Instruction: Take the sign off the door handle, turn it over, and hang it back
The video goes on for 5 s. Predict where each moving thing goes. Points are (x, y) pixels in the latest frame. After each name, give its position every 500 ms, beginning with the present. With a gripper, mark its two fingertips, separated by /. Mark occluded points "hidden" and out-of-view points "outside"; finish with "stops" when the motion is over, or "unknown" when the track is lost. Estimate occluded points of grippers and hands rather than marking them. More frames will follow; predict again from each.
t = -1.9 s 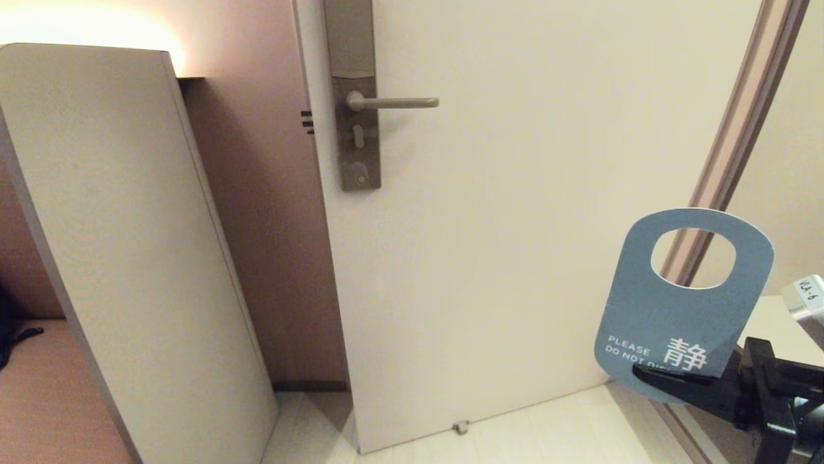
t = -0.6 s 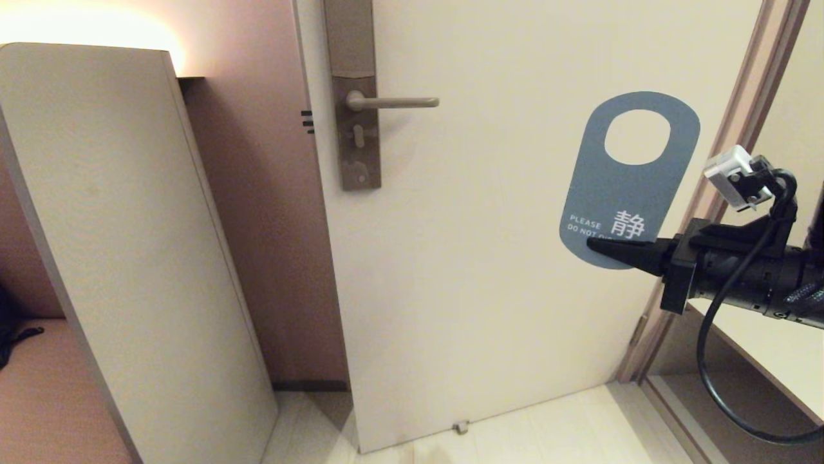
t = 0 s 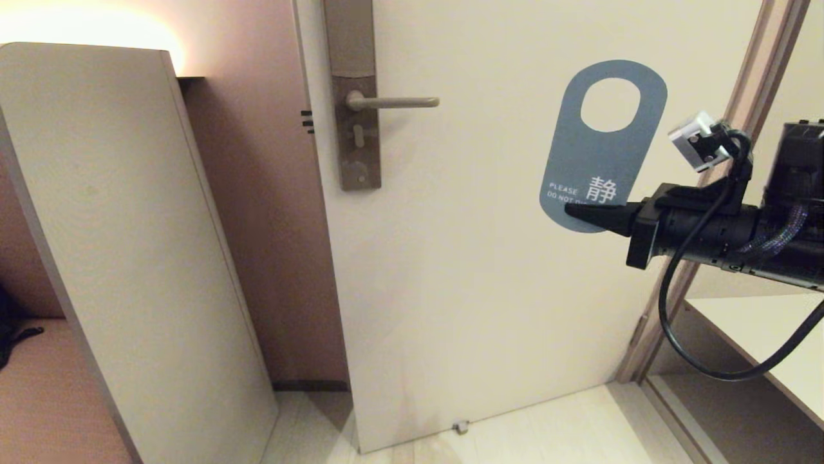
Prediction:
blue and white door hanger sign: (603, 147) (578, 140) (536, 134) (493, 132) (475, 131) (469, 129) (463, 128) (456, 130) (449, 132) (443, 134) (442, 136)
robot's right gripper: (568, 204)/(569, 203) (552, 194)/(553, 193) (519, 178)/(520, 177) (485, 173)/(486, 173) (458, 170)/(459, 170) (456, 165)/(457, 165) (459, 164)/(461, 163) (455, 168)/(456, 168) (446, 170)/(448, 169) (433, 172)/(434, 172) (432, 175)/(433, 175)

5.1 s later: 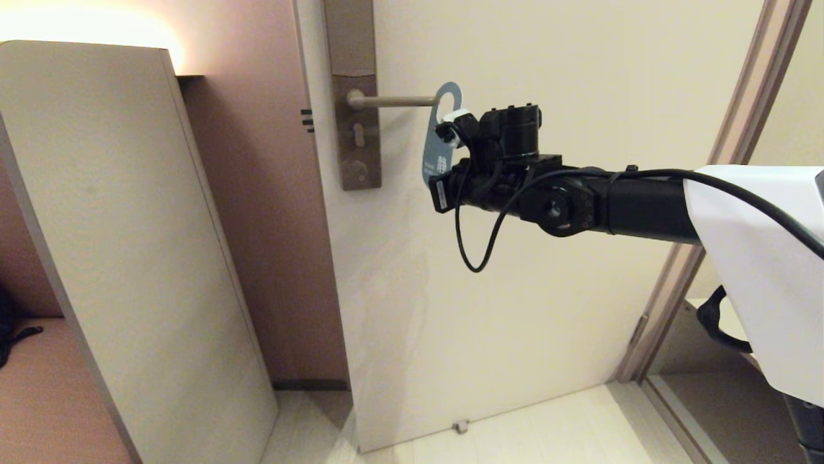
blue and white door hanger sign: (442, 137) (432, 137) (425, 137) (418, 137) (411, 138) (402, 138) (393, 143) stops
robot's right gripper: (432, 174)/(433, 174) (431, 172)/(432, 172) (426, 173)/(427, 172) (419, 174)/(421, 174) (409, 175)/(410, 175) (401, 176)/(402, 176) (393, 180)/(407, 173) (381, 185)/(418, 167) (381, 169)/(429, 149) (401, 157)/(452, 142) (406, 155)/(459, 142)

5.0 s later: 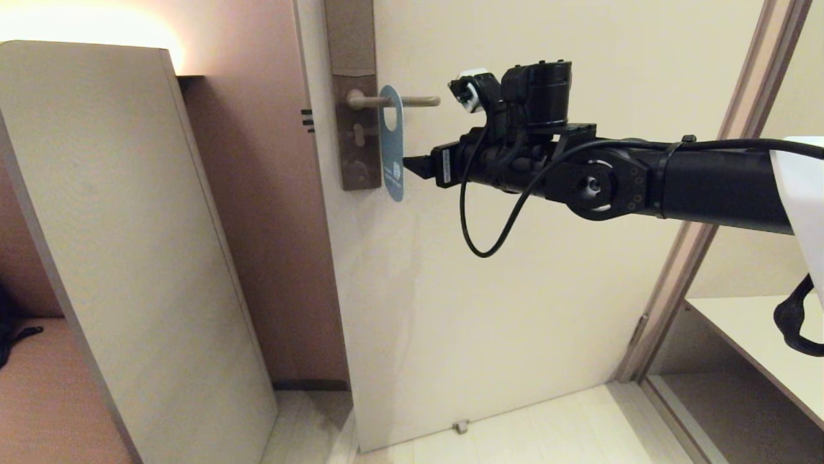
blue and white door hanger sign: (391, 143) (390, 143) (389, 143) (386, 143) (383, 143) (379, 143) (373, 143) (367, 143) stops
robot's right gripper: (406, 155)/(459, 142) (414, 156)/(452, 146) (438, 150)/(439, 150) (439, 135)/(440, 134) (398, 135)/(399, 134) (371, 123)/(372, 122) (381, 145)/(383, 145) (365, 152)/(366, 151) (345, 161)/(346, 161) (359, 167)/(360, 167) (358, 168)/(359, 167)

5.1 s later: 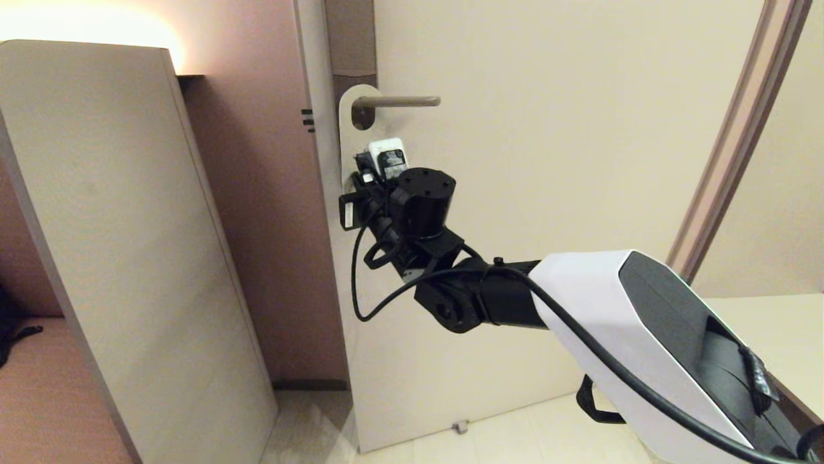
robot's right gripper: (357, 170)/(358, 169) (350, 185)/(351, 185) (355, 169)/(356, 168) (361, 115)/(363, 115) (355, 119)/(356, 119) (352, 150)/(353, 149) (352, 172)/(354, 172) (359, 173)/(361, 173) (403, 145)/(404, 145) (513, 104)/(514, 104) (664, 100)/(666, 100)

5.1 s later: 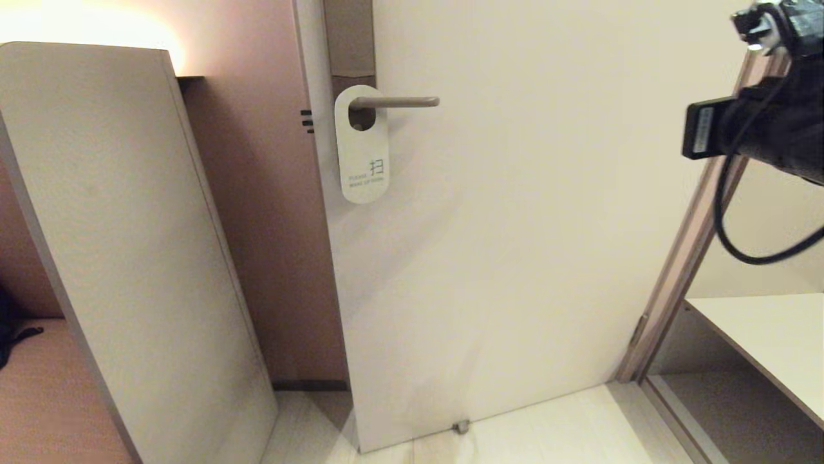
robot's right gripper: (691, 105)/(692, 105) outside outside outside outside outside outside stops

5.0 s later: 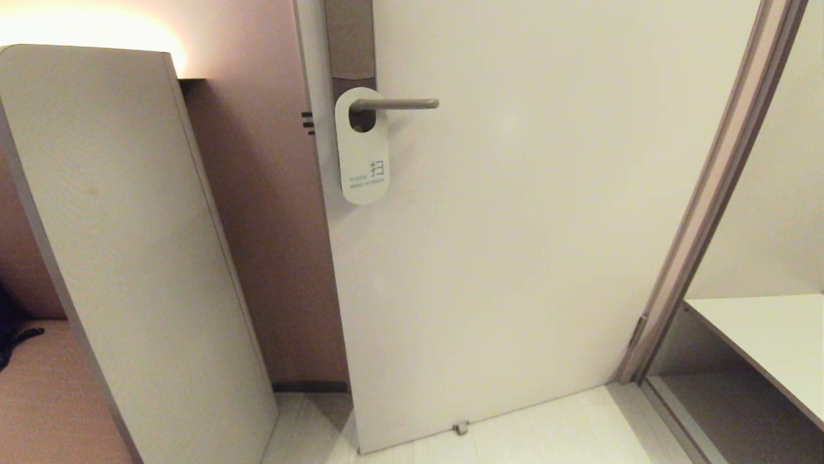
robot's left gripper: outside outside (79, 294)/(81, 294) (175, 223)/(176, 224) (216, 190)/(217, 190) (249, 181)/(268, 184) (274, 159)/(314, 169) (293, 163)/(337, 175) (307, 162)/(351, 170) (319, 165)/(362, 174) (332, 160)/(375, 169)

